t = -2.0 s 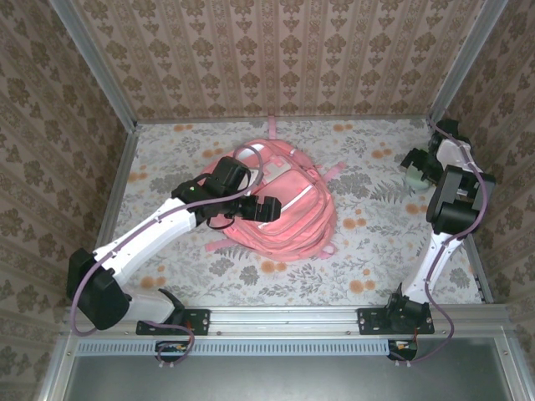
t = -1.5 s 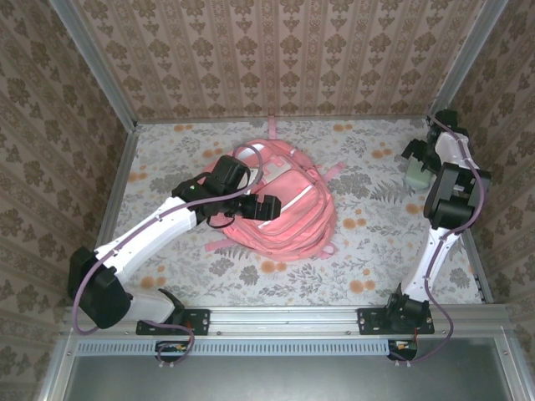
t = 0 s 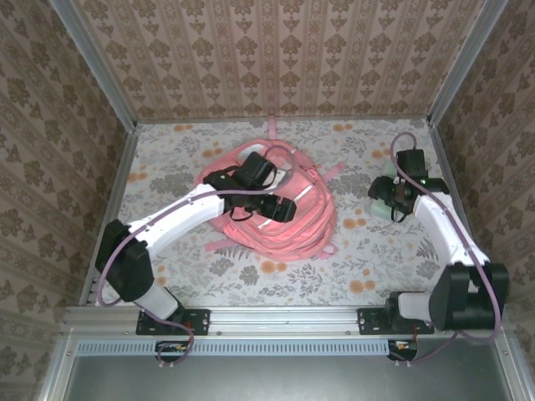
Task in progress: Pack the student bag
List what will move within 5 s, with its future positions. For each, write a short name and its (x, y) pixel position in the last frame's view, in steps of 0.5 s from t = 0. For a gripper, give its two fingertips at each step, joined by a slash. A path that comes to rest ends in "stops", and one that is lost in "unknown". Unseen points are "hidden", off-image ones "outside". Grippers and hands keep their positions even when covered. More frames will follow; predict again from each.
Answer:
pale green pencil case: (386, 192) (380, 206) (363, 211) (335, 211) (305, 204) (297, 195) hidden hidden hidden hidden hidden
robot's left gripper: (269, 205)/(291, 214) (287, 210)/(301, 224) (292, 212)/(292, 212) (275, 175)/(275, 175) (275, 171)/(275, 171) (275, 166)/(275, 166) (273, 168)/(273, 168) (274, 173)/(286, 174) (229, 186)/(249, 184) (211, 209)/(232, 202) (218, 210)/(233, 203)
robot's right gripper: (376, 192)/(396, 202) (368, 208)/(387, 218) (353, 216)/(372, 224) (326, 216)/(344, 223) (288, 210)/(305, 217) (273, 175)/(296, 187) (286, 193)/(308, 203) (310, 212)/(333, 220) (306, 222)/(328, 228) (316, 226)/(337, 235) (306, 220)/(324, 226)

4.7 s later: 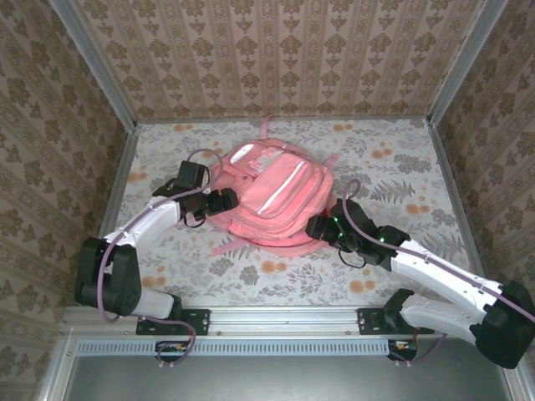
pink backpack: (270, 196) (271, 192) (272, 187) (273, 184) stops
robot's left gripper: (213, 210)/(234, 203) (225, 207)/(230, 205) (228, 211)/(239, 206) (224, 232)/(237, 224) (231, 231)/(242, 221) (230, 235)/(241, 225) (238, 223)/(238, 223) (237, 222)/(237, 222) stops
robot's right gripper: (310, 226)/(331, 234) (302, 221)/(314, 224) (322, 193)/(323, 193) (319, 182)/(330, 184) (299, 206)/(313, 205) (287, 227)/(299, 224) (272, 239)/(282, 235) (258, 247)/(267, 241) (255, 243)/(264, 238) (255, 239)/(257, 237) (263, 234)/(264, 234)

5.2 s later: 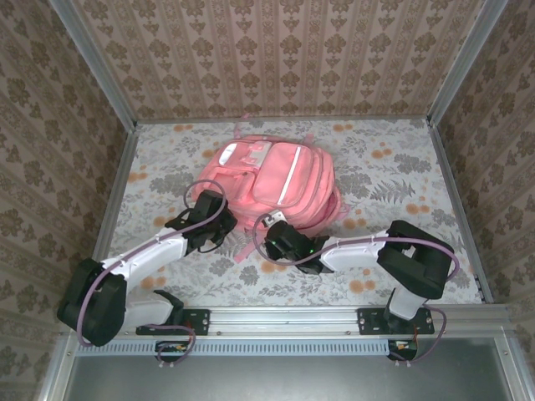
pink backpack: (268, 184) (268, 184) (267, 185) (264, 184) (260, 185) (255, 187) (250, 188) (247, 190) (247, 191) (247, 191) (241, 194)
robot's left gripper: (232, 221)/(232, 221) (233, 222)/(233, 221) (231, 221)/(232, 221) (232, 220)/(233, 220) (233, 220)/(234, 220) (226, 220)/(226, 219) (209, 221)/(209, 221) (207, 232)/(217, 222) (250, 246)/(265, 236) (270, 232)/(272, 230) (255, 233)/(255, 232)
robot's right gripper: (269, 237)/(270, 236) (248, 239)/(256, 235) (241, 242)/(254, 234) (252, 230)/(252, 230) (266, 230)/(267, 230) (295, 231)/(295, 231) (317, 227)/(318, 227) (307, 237)/(307, 237) (303, 241)/(303, 241) (304, 242)/(305, 242) (305, 236)/(306, 236)

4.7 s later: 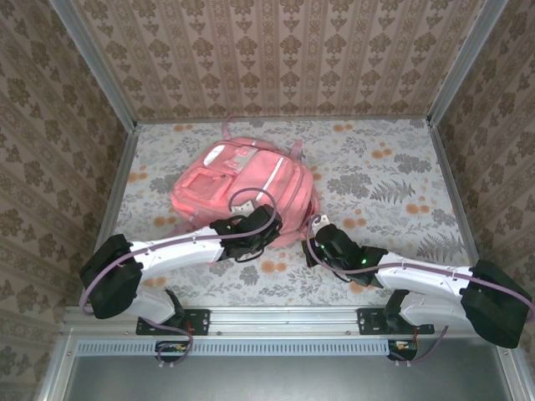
pink backpack: (247, 191) (238, 196) (229, 200) (227, 201) (227, 200) (227, 200) (228, 199) (228, 198) (228, 196) (231, 194) (233, 192)
robot's left gripper: (269, 230)/(269, 230) (239, 238)/(239, 238) (192, 239)/(192, 239) (172, 234)/(182, 224) (220, 252)/(231, 240) (240, 240)/(247, 232) (232, 235)/(232, 235) (219, 240)/(219, 240) (244, 232)/(244, 232) (264, 216)/(286, 203) (184, 192)/(212, 177)
robot's right gripper: (304, 242)/(305, 241) (309, 232)/(310, 232) (298, 232)/(298, 232) (271, 247)/(272, 246) (270, 245)/(270, 245) (272, 246)/(272, 246) (278, 234)/(279, 234) (288, 220)/(289, 220) (295, 199)/(307, 197) (319, 182)/(347, 181) (342, 191)/(374, 193)

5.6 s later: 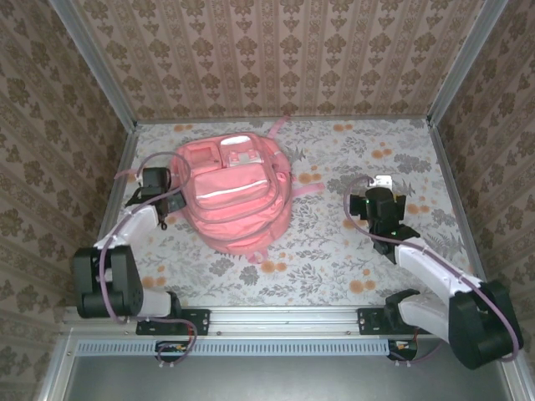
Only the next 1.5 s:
robot's left gripper: (144, 209)/(172, 199) (153, 192)/(182, 189) (157, 190)/(186, 189) (157, 190)/(186, 188)
robot's right gripper: (360, 195)/(392, 196) (370, 183)/(400, 187) (362, 185)/(391, 187) (362, 185)/(391, 187)

